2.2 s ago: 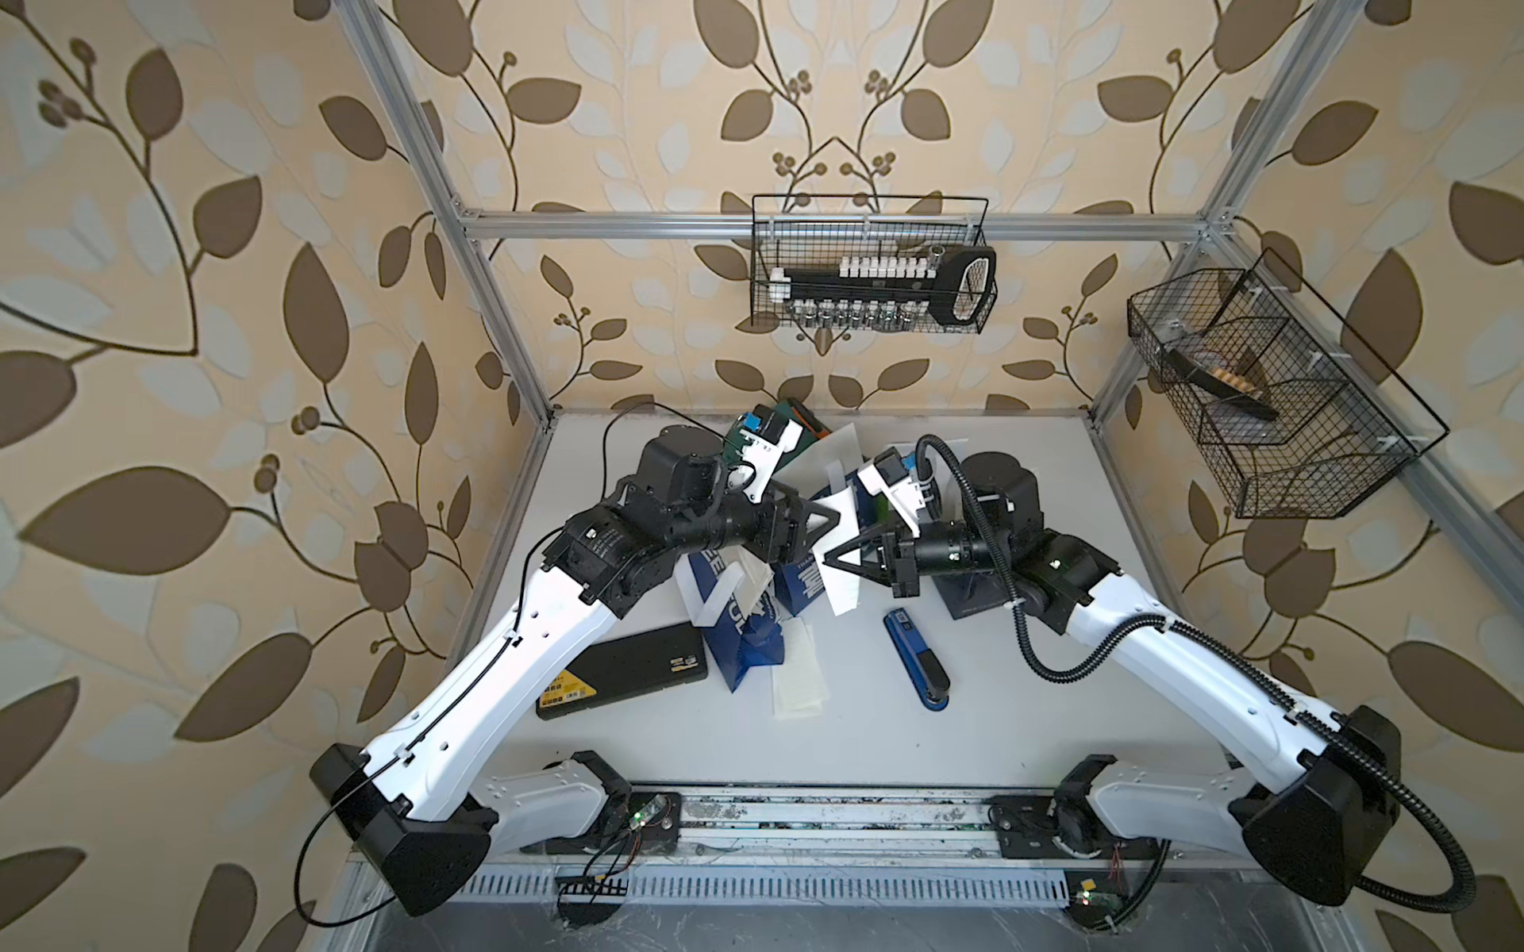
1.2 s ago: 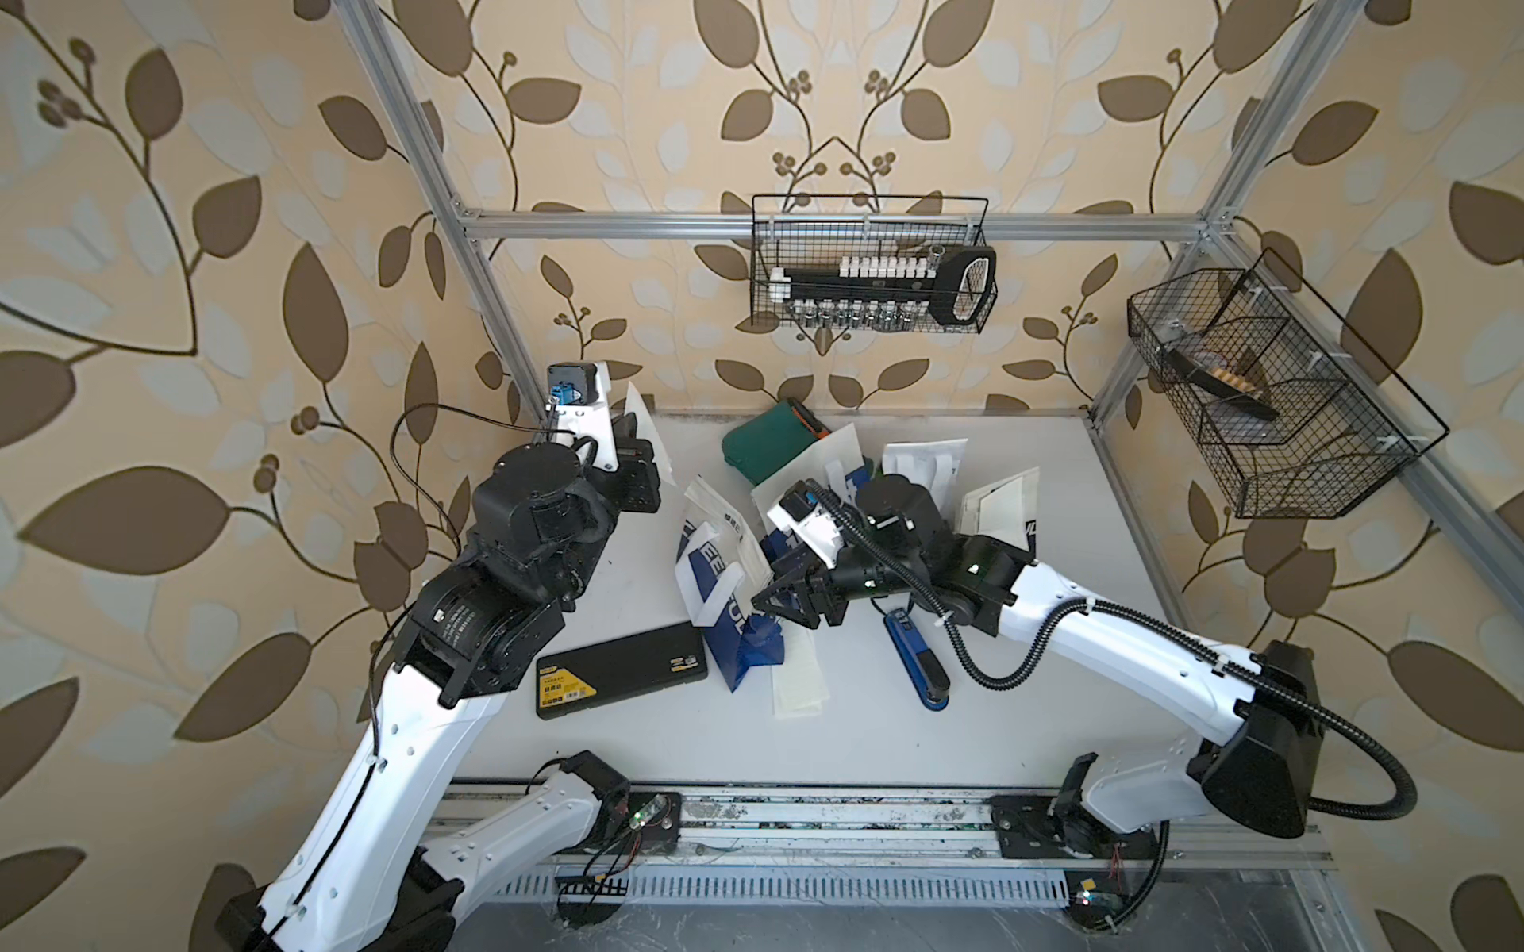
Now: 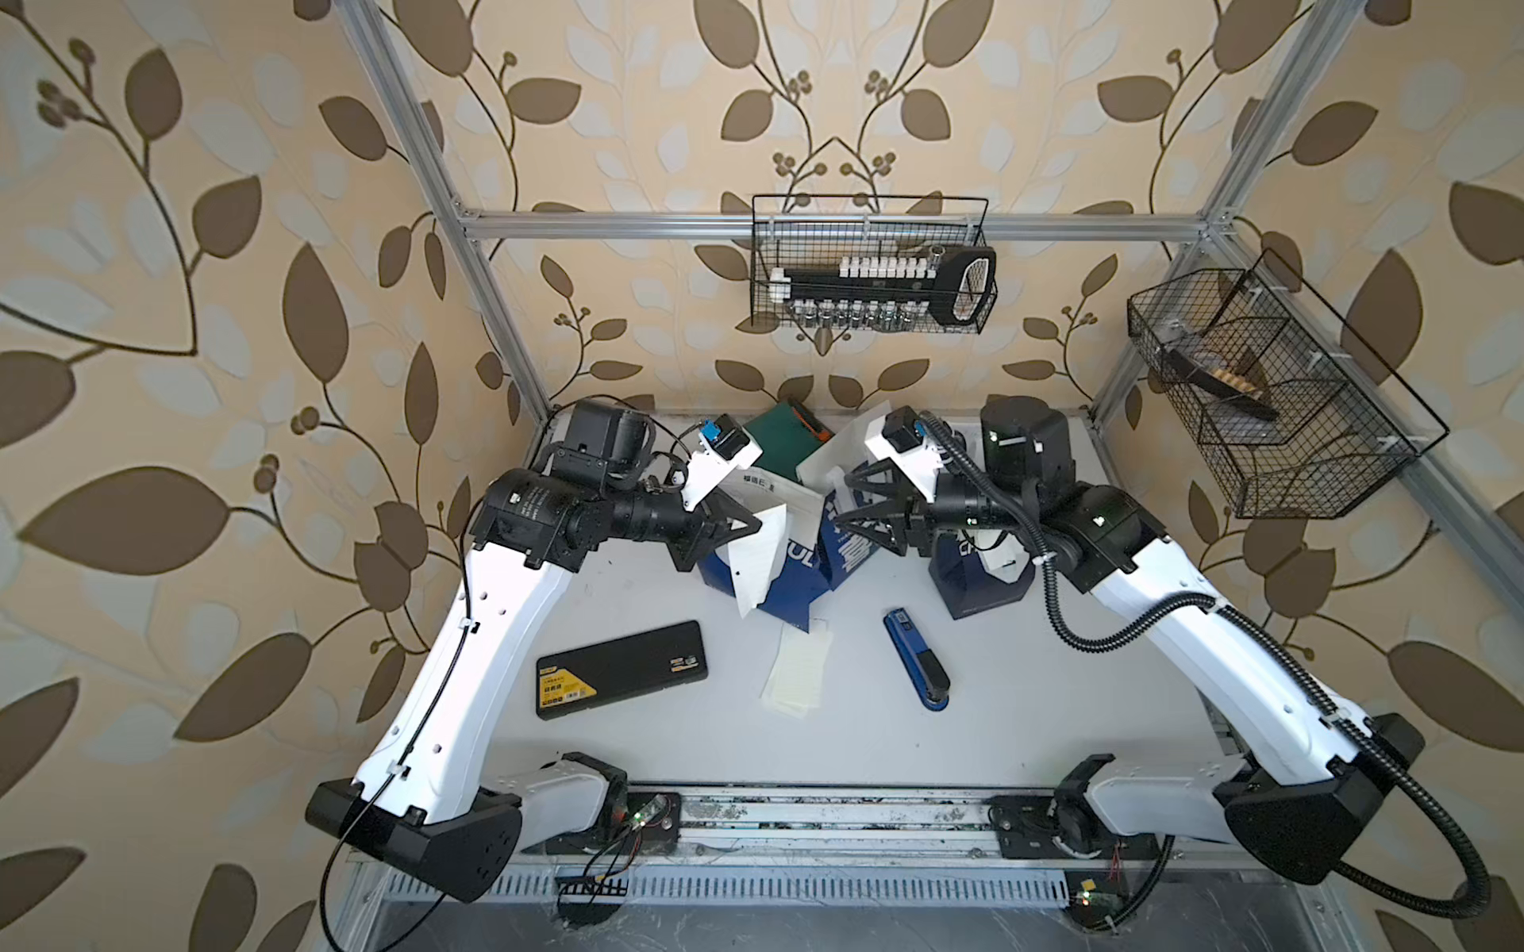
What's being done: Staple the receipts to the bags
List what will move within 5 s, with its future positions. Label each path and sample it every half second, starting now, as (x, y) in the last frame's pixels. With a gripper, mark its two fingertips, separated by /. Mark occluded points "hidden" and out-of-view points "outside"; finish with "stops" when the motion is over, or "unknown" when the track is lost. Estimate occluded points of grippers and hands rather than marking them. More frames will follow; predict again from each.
white paper receipt: (757, 559) (774, 569) (760, 547) (762, 528) (771, 509) (771, 516) (765, 522) (772, 526) (781, 536) (778, 550) (775, 558)
blue bag with white handles: (767, 547) (767, 547) (763, 547) (762, 543) (764, 545) (764, 545) (762, 547) (765, 561) (778, 589) stops
robot's left gripper: (758, 525)/(759, 527) (773, 532)/(774, 534) (729, 444)/(756, 478) (724, 394)/(749, 415) (750, 438)/(763, 448) (749, 470)/(759, 478) (723, 428)/(747, 436) (740, 472)/(754, 476) (744, 501)/(758, 507) (745, 506)/(760, 511) (743, 532)/(759, 539)
robot's right gripper: (835, 519)/(845, 484) (790, 552)/(789, 538) (769, 514)/(770, 513) (762, 512)/(763, 511) (781, 494)/(782, 493) (779, 497)/(780, 496) (773, 502)/(774, 502) (780, 504)/(781, 504) (783, 515)/(784, 514) (784, 528)/(784, 528) (775, 535)/(776, 535)

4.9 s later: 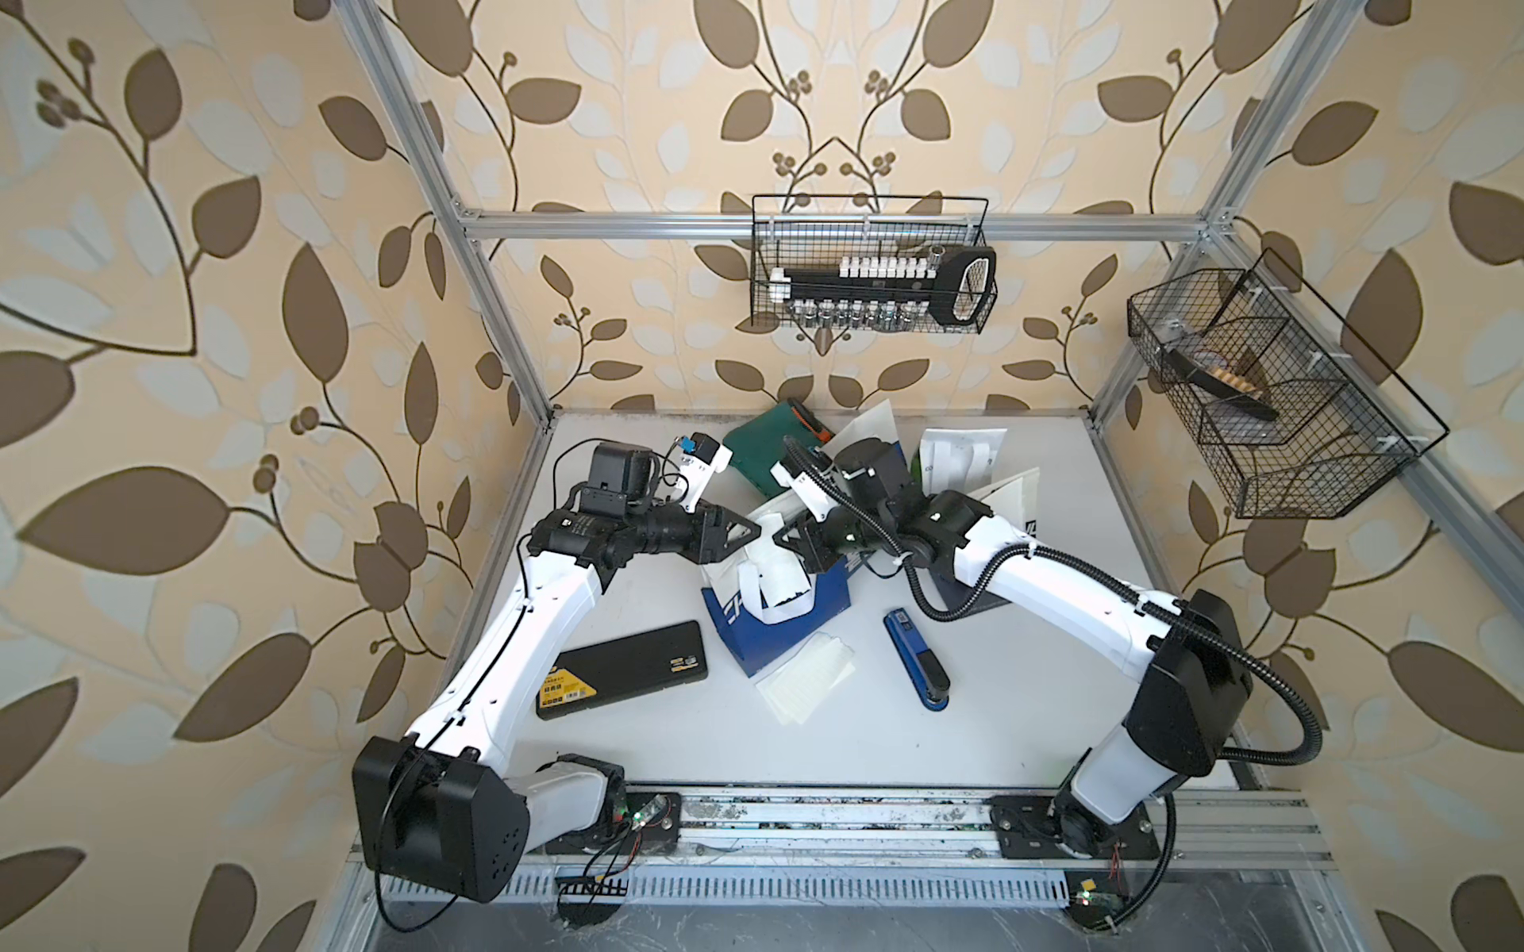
blue bag with white handles: (774, 595) (771, 593) (771, 590) (771, 578) (774, 573) (779, 571) (781, 571) stops
blue stapler: (917, 659) (917, 659) (917, 659) (917, 659) (917, 659) (917, 659) (883, 495) (795, 426) (782, 440) (785, 446) (788, 455)
robot's right gripper: (776, 538)/(776, 538) (772, 529)/(773, 528) (771, 532)/(772, 531) (782, 520)/(812, 499) (893, 605)/(930, 595) (904, 652)/(919, 647) (874, 490)/(886, 487) (790, 414)/(802, 413) (780, 425)/(791, 424) (776, 433)/(789, 432) (781, 444)/(793, 443)

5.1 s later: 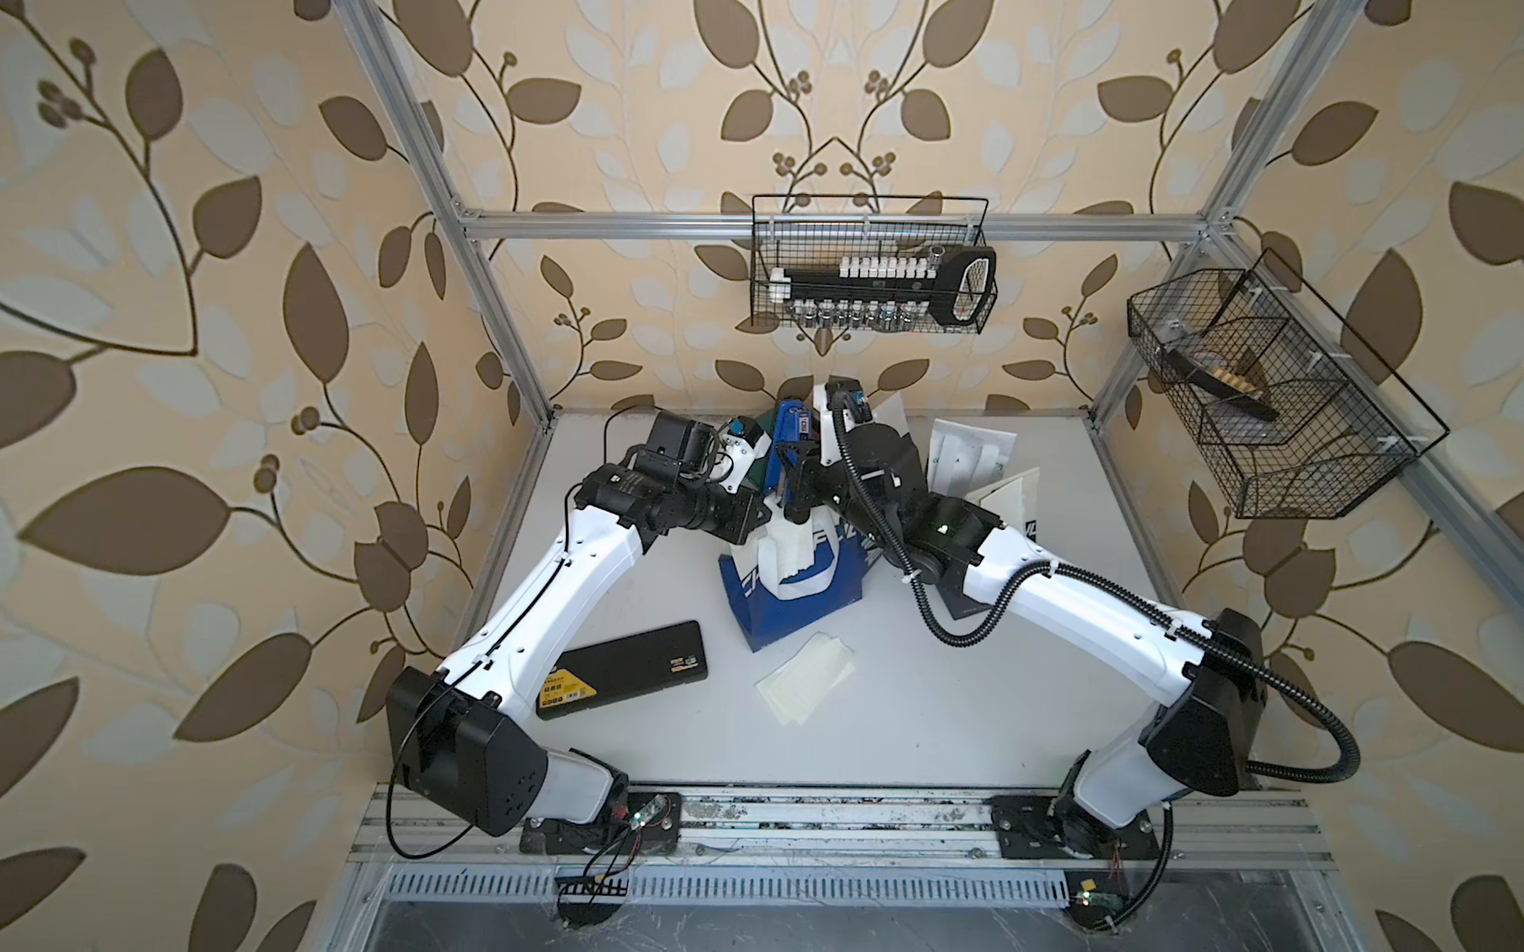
white paper receipt: (791, 538) (793, 547) (795, 547) (793, 554) (791, 560) (788, 566) (795, 555) (795, 533) (789, 529) (769, 508) (733, 474)
blue bag with white handles: (791, 566) (793, 569) (800, 571) (796, 575) (792, 579) (788, 583) (800, 578) (800, 557) (795, 554) (776, 537) (730, 507)
blue stapler: (788, 457) (788, 502) (795, 533) (795, 538) (794, 543) (793, 547) (803, 538) (817, 502) (848, 479) (911, 431) (937, 428)
robot's left gripper: (767, 516)/(769, 516) (776, 523)/(777, 524) (785, 534)/(787, 536) (783, 545)/(783, 547) (789, 555)/(790, 558) (784, 559)/(784, 561) (789, 532)/(791, 534) (792, 514)/(794, 516) (789, 514)/(790, 516) (741, 510)/(743, 512) (694, 469)/(696, 470)
robot's right gripper: (781, 445)/(793, 444) (775, 498)/(789, 491) (831, 484)/(863, 442) (828, 541)/(830, 476) (795, 596)/(788, 533) (781, 569)/(780, 546) (784, 555)/(798, 506) (815, 504)/(848, 472) (808, 496)/(817, 488) (943, 410)/(954, 410) (935, 423)/(946, 423)

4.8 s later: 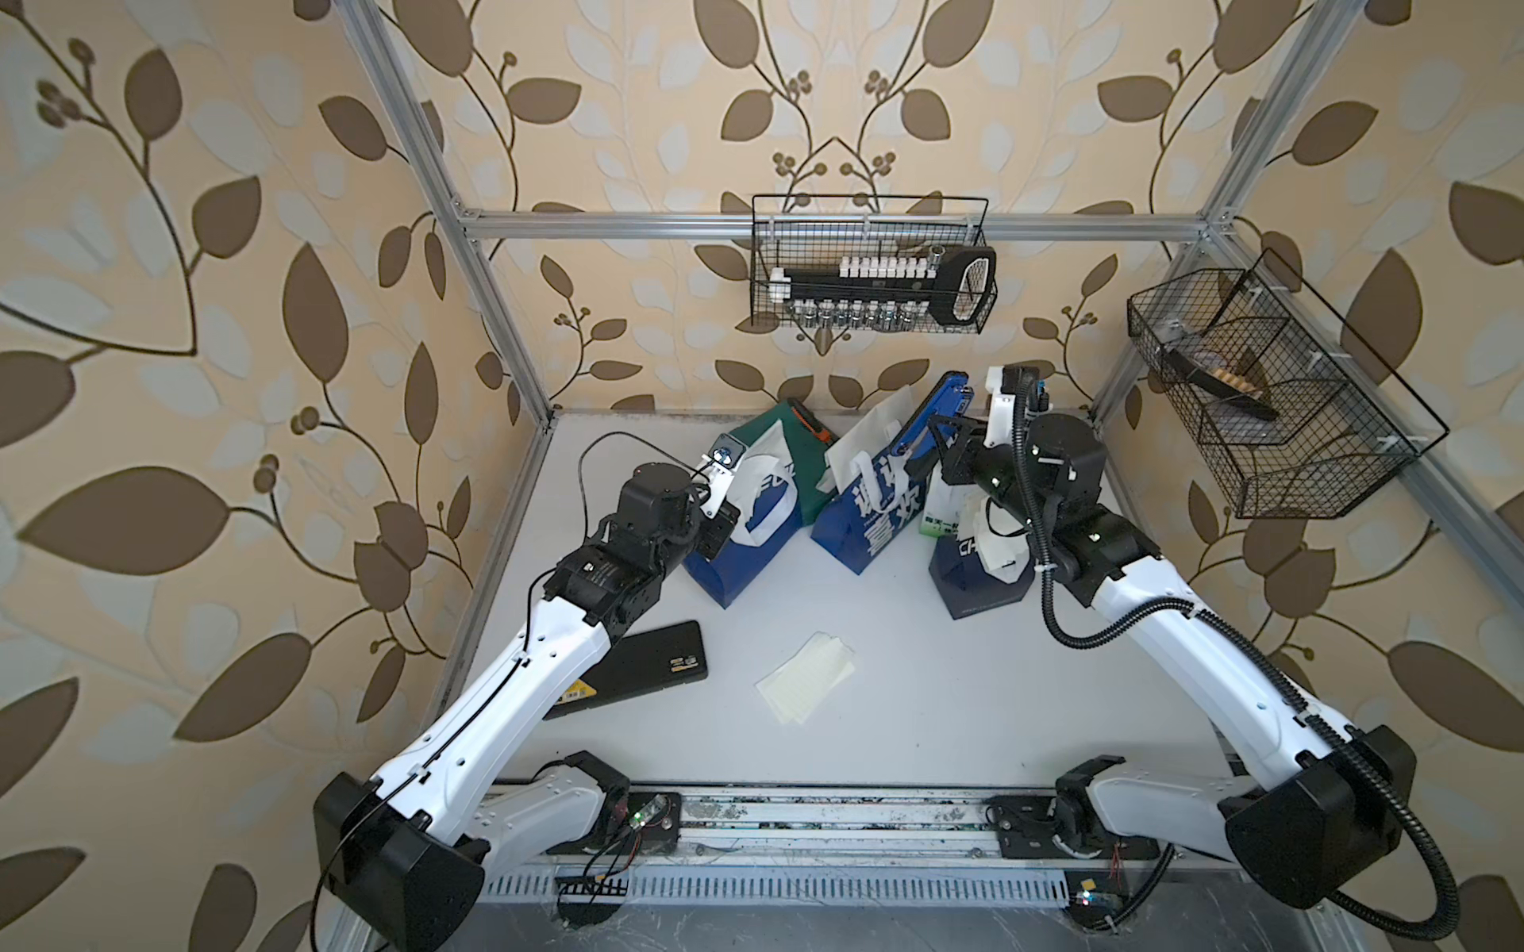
white paper receipt: (748, 486) (710, 456) hidden (693, 445) stops
blue bag with white handles: (743, 514) (711, 496) stops
blue bag with white lettering: (869, 483) (869, 483) (869, 483) (871, 483) (859, 488) (825, 502) (798, 536) (793, 546) stops
blue stapler: (933, 421) (941, 439) (952, 448) (964, 453) (939, 485) (914, 561) (896, 607) (888, 611) stops
robot's left gripper: (719, 485)/(722, 486) (665, 434)/(707, 451) (729, 384)/(791, 419) (828, 445)/(871, 463) (846, 458)/(847, 459) (796, 467)/(797, 468) (776, 521)/(778, 523) (764, 528)/(766, 529) (752, 526)/(754, 527) stops
robot's right gripper: (933, 418)/(944, 418) (941, 432)/(952, 433) (953, 444)/(965, 444) (960, 451)/(972, 451) (944, 467)/(957, 465) (914, 559)/(926, 557) (888, 592)/(899, 590) (878, 603)/(908, 598) (839, 661)/(864, 639) (838, 665)/(860, 650) (830, 664)/(846, 654)

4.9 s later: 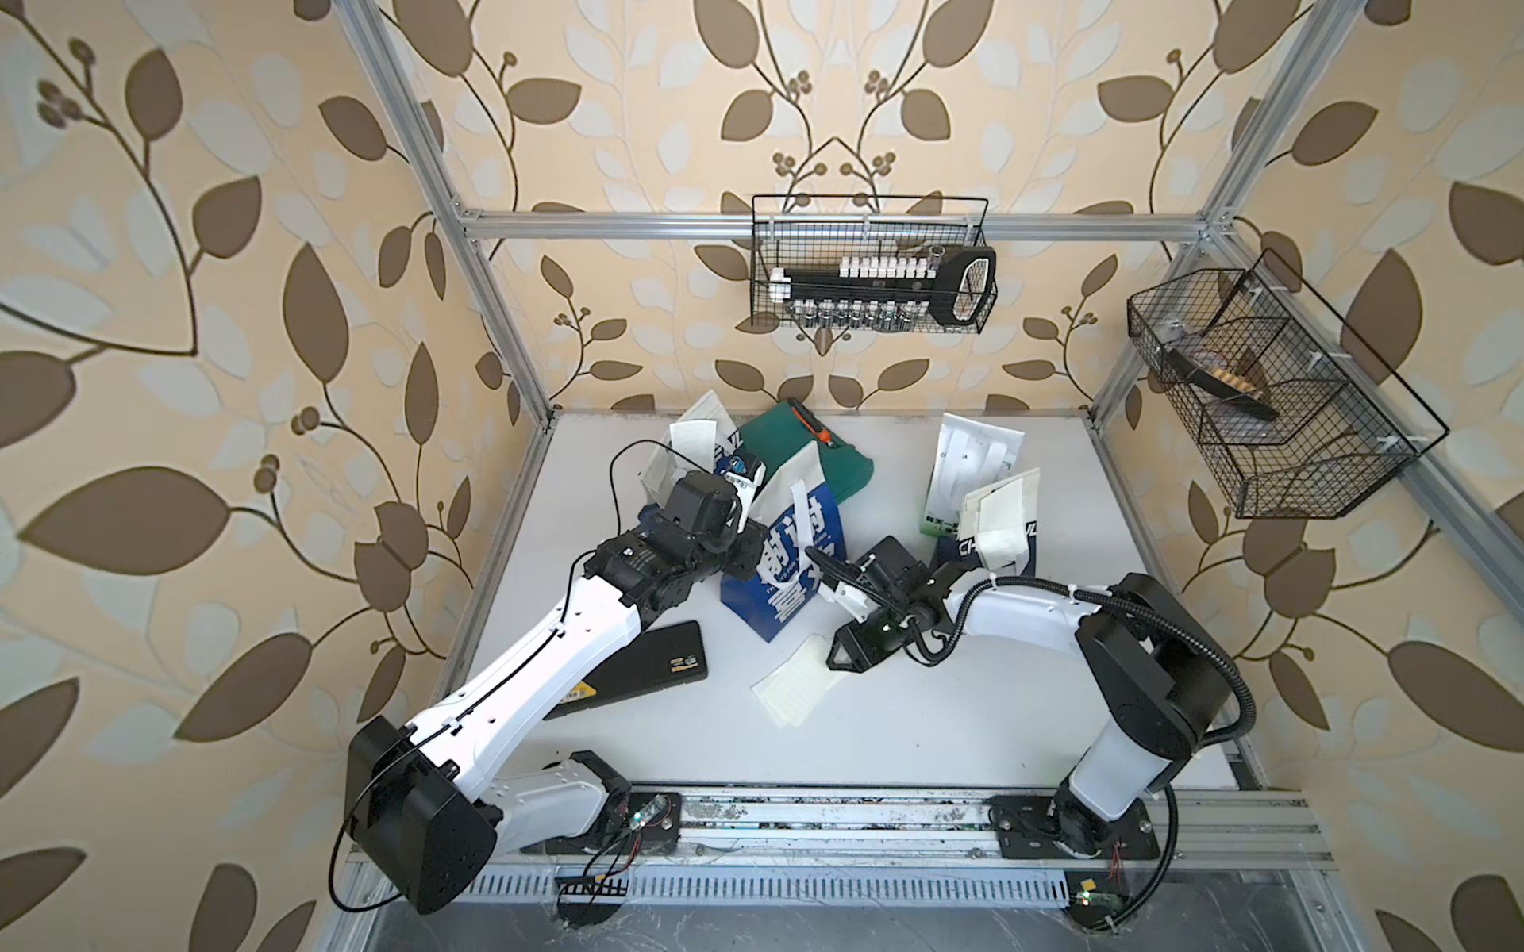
white paper receipt: (803, 681) (795, 683) (800, 681) (906, 664) (953, 664) (953, 666) (958, 664) (893, 577) (853, 533) (841, 533) (829, 533)
robot's left gripper: (750, 526)/(752, 527) (750, 526)/(752, 527) (753, 527)/(755, 528) (776, 541)/(778, 542) (780, 534)/(781, 536) (781, 532)/(783, 533) (781, 534)/(782, 536) (794, 530)/(796, 531) (793, 511)/(808, 523) stops
robot's right gripper: (830, 665)/(847, 655) (832, 659)/(838, 656) (829, 647)/(830, 646) (838, 584)/(839, 583) (879, 581)/(880, 580) (925, 661)/(981, 656) (952, 671)/(961, 670) (901, 566)/(902, 565) (826, 534)/(827, 533) stops

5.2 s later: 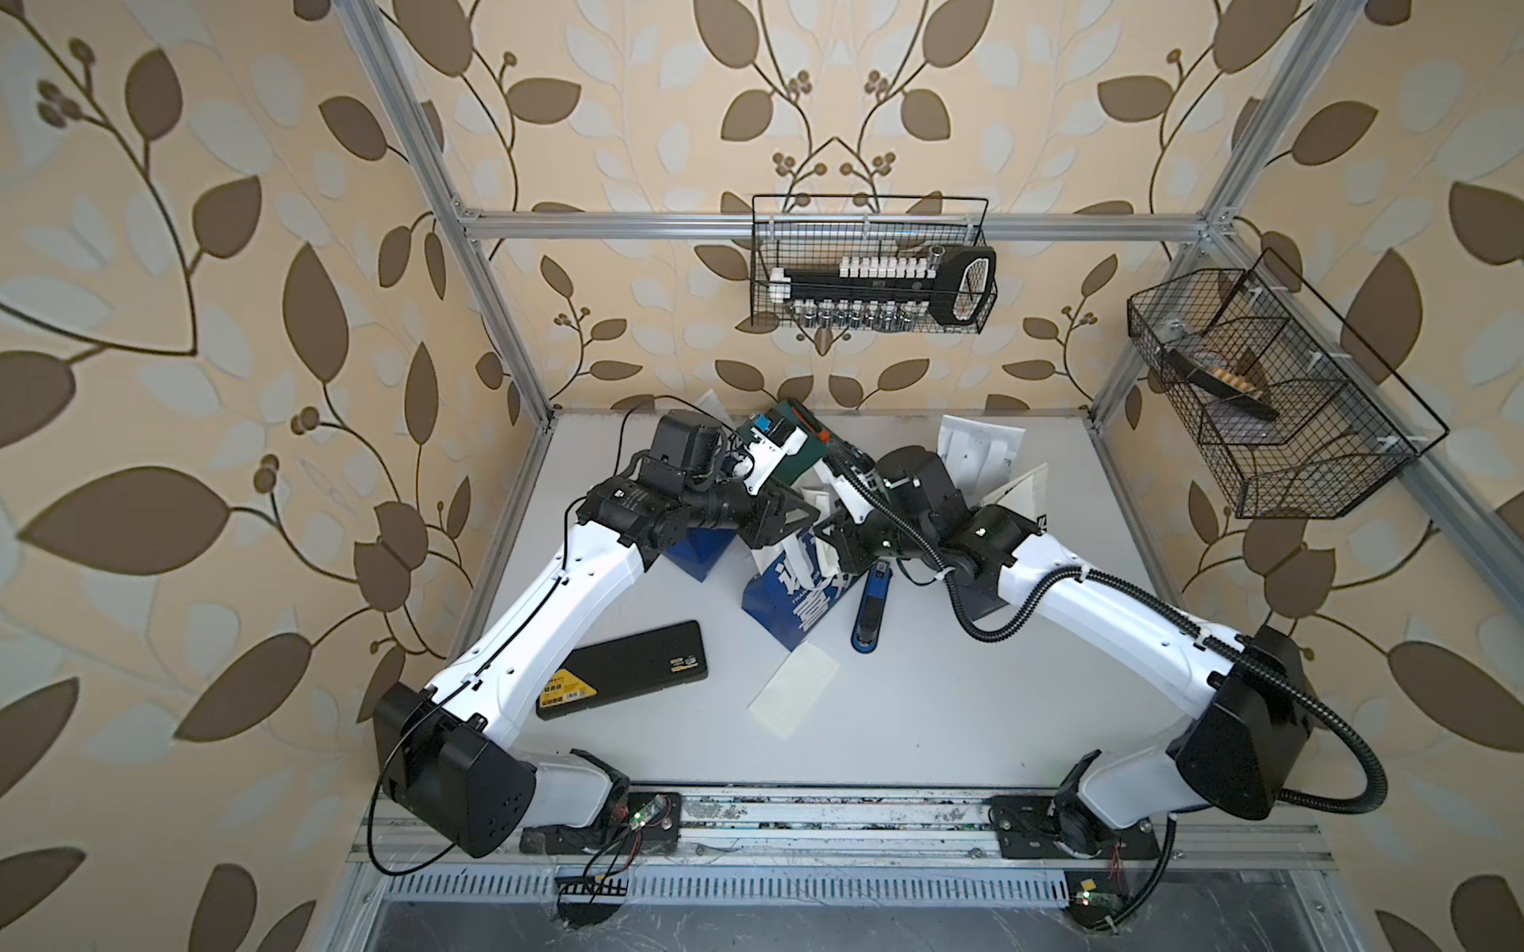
robot's left gripper: (803, 502)/(817, 515) (811, 498)/(824, 509) (825, 502)/(827, 503) (809, 506)/(810, 507) (813, 528)/(813, 529) (810, 524)/(811, 525) (767, 485)/(786, 502) (770, 496)/(788, 509) (776, 505)/(789, 514) stops
robot's right gripper: (815, 531)/(816, 530) (810, 530)/(810, 529) (810, 530)/(812, 529) (882, 516)/(912, 500) (835, 572)/(837, 547) (830, 552)/(830, 551) (816, 529)/(816, 528) stops

